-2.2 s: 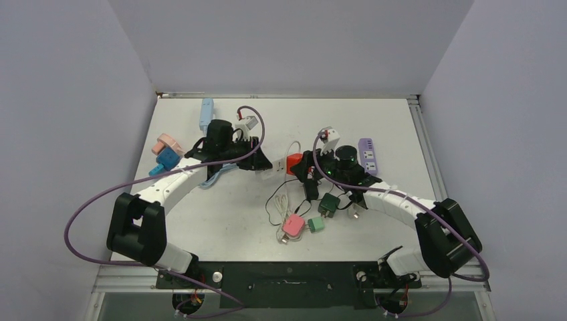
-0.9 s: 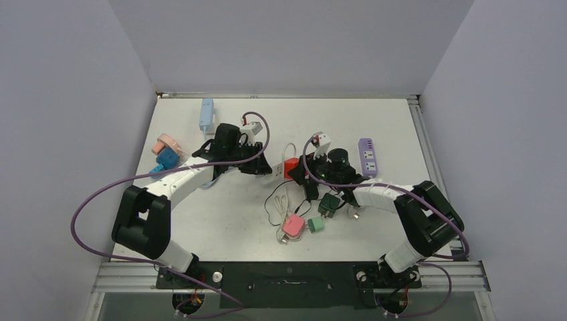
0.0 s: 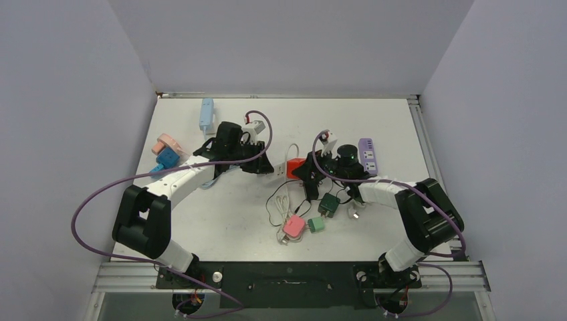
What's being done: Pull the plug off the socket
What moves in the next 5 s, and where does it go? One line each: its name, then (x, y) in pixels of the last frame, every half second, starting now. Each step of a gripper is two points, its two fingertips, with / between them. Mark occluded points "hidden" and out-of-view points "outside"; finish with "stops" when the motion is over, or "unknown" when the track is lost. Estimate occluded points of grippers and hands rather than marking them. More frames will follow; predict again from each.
white power strip: (277, 170) (272, 172) (265, 170) (256, 161) (253, 142) (251, 121) (265, 114) (273, 121) (272, 125) (330, 102) (367, 111)
red cube plug: (297, 168) (292, 174) (293, 175) (298, 179) (301, 197) (300, 203) stops
pink plug: (293, 225) (294, 225) (294, 224) (293, 220) (288, 215) (282, 212) (277, 214) stops
black power adapter: (311, 189) (311, 189) (311, 189) (311, 188) (312, 186) (313, 183) (317, 182) (318, 183) (318, 183) (321, 174) (322, 173)
robot's left gripper: (268, 168)/(273, 169) (261, 171)/(267, 172) (259, 171)/(265, 172) (247, 159)/(253, 159) (241, 146)/(246, 146) (237, 118)/(243, 119) (248, 107)/(254, 109) (258, 113)/(263, 114) (257, 121)/(262, 121) (239, 129)/(259, 128) (235, 133)/(256, 133)
robot's right gripper: (294, 171)/(304, 167) (289, 178)/(301, 172) (289, 179)/(300, 173) (293, 184)/(306, 178) (300, 206)/(314, 200) (300, 206)/(321, 198) (298, 181)/(320, 170) (274, 166)/(295, 153) (280, 133)/(283, 132) (319, 95)/(322, 95) (367, 126)/(371, 127)

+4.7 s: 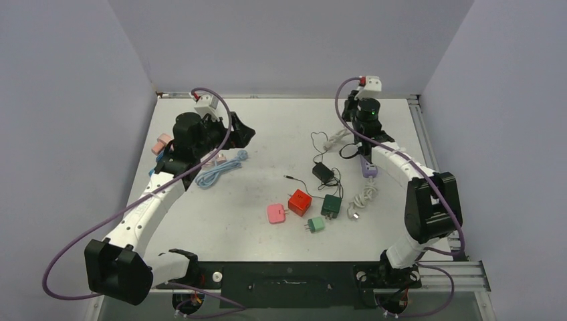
white power strip: (357, 104) (375, 117) (379, 120) stops
light blue power strip: hidden hidden hidden (206, 114) (206, 114) (210, 119) (221, 128) (258, 136) (285, 143) (292, 152) (294, 160)
white cube adapter: hidden hidden hidden (211, 121) (211, 121) (216, 127) (229, 138) (264, 149) (287, 158) (293, 168) (294, 176)
teal plug: hidden hidden hidden hidden hidden hidden (233, 128) (275, 137) (306, 147) (314, 159) (316, 168)
robot's left gripper: (232, 130)/(254, 130) (237, 137)/(259, 137) (211, 131)/(235, 128) (193, 120)/(218, 116) (194, 125)/(216, 122) (202, 130)/(211, 128) (210, 142)/(218, 138) (247, 158)/(251, 155) (264, 155)/(266, 154) (269, 158)/(270, 158) (270, 167)/(270, 167)
robot's right gripper: (346, 102)/(349, 103) (366, 138)/(385, 145) (369, 148)/(393, 159) (356, 155)/(380, 161) (341, 164)/(364, 166) (341, 164)/(364, 166) (330, 167)/(352, 165) (307, 176)/(324, 170) (308, 163)/(320, 163) (309, 159)/(319, 160) (312, 158)/(318, 157)

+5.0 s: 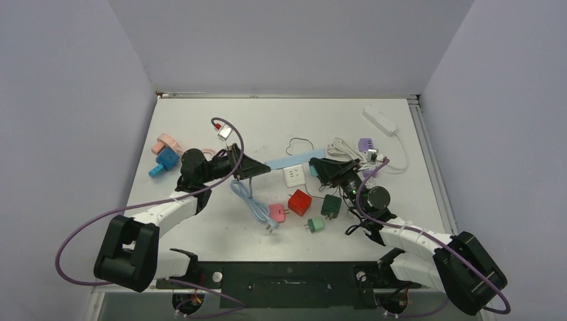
red cube plug: (299, 203) (299, 204) (306, 197) (311, 192) stops
light blue power strip: (294, 160) (292, 171) (290, 180) (288, 187) (285, 186) (284, 186) (283, 185) (283, 185) (280, 180) stops
white cube adapter: (294, 176) (294, 186) (290, 195) (286, 202) (283, 200) (282, 200) (282, 200) (282, 200) (282, 193) (283, 188) (285, 189)
teal plug: (316, 168) (315, 177) (310, 188) (305, 196) (301, 194) (300, 194) (299, 193) (299, 193) (297, 182) (296, 173) (298, 172)
robot's left gripper: (270, 168)/(270, 167) (268, 181)/(270, 181) (257, 213)/(273, 209) (250, 180)/(271, 187) (278, 174)/(294, 189) (287, 171)/(296, 184) (283, 178)/(290, 191) (287, 182)/(291, 189) (284, 175)/(289, 181) (277, 169)/(283, 173) (280, 171)/(286, 174)
robot's right gripper: (312, 158)/(318, 157) (309, 168)/(316, 168) (304, 183)/(312, 184) (302, 190)/(309, 191) (296, 188)/(303, 187) (295, 189)/(302, 187) (295, 188)/(302, 187) (294, 188)/(302, 186) (296, 173)/(312, 169) (295, 176)/(307, 171) (296, 176)/(304, 172)

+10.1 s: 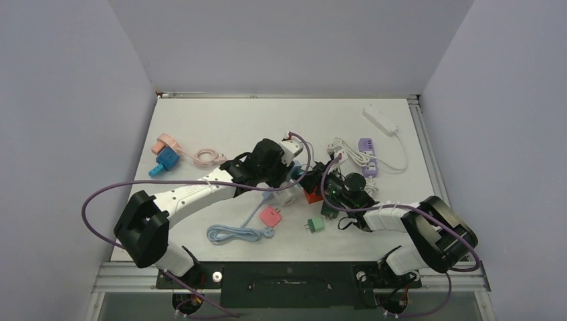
light blue power strip: (283, 182) (282, 181) (281, 181) (281, 181) (282, 182) (283, 183) (282, 182) (279, 179) (270, 171) (266, 167) (264, 166)
white cube adapter: (287, 194) (286, 194) (286, 193) (286, 193) (287, 195) (287, 195) (287, 195) (284, 190) (278, 180) (276, 176) (274, 174)
teal plug: (300, 176) (300, 177) (300, 177) (300, 177) (301, 178) (301, 178) (301, 178) (300, 177) (297, 177) (295, 184) (294, 190)
robot's left gripper: (280, 173)/(284, 177) (282, 175)/(285, 177) (277, 165)/(290, 178) (280, 167)/(289, 178) (285, 175)/(288, 179) (285, 174)/(289, 179) (284, 173)/(288, 177) (280, 170)/(285, 174) (270, 160)/(275, 163) (264, 156)/(270, 159) (262, 157)/(268, 158)

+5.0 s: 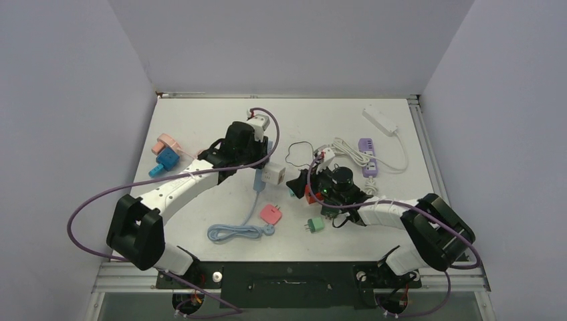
pink plug: (271, 214) (271, 214) (277, 217) (279, 218) (279, 218) (280, 218) stops
light blue power strip: (264, 166) (270, 170) (276, 174) (279, 177) stops
white cube adapter: (274, 174) (280, 177) (286, 182) (288, 186) stops
robot's left gripper: (262, 157)/(268, 159) (269, 161)/(274, 162) (275, 165)/(280, 166) stops
robot's right gripper: (287, 183)/(301, 174) (281, 185)/(296, 172) (280, 189)/(294, 177) (278, 188)/(290, 179) (280, 188)/(290, 181) (279, 186)/(289, 178) (280, 184)/(289, 176) (279, 189)/(290, 181) stops

